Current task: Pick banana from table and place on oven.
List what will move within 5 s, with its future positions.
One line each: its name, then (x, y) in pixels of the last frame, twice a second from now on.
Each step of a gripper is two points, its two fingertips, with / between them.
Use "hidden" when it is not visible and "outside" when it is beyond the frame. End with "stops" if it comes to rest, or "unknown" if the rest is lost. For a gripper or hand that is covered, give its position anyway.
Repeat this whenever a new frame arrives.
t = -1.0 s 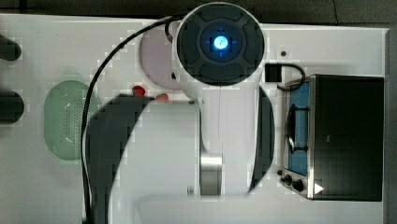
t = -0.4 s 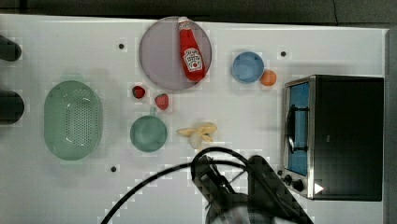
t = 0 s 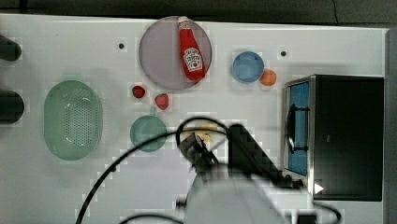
gripper: (230, 189)/(200, 149) (224, 153)/(202, 125) (216, 148)/(197, 125) (203, 153)/(187, 133) (193, 150)/(180, 137) (188, 142)/(180, 135) (192, 126)/(184, 119) (206, 136)/(196, 123) (281, 139)/(272, 125) (342, 154)/(332, 143) (368, 156)/(356, 147)

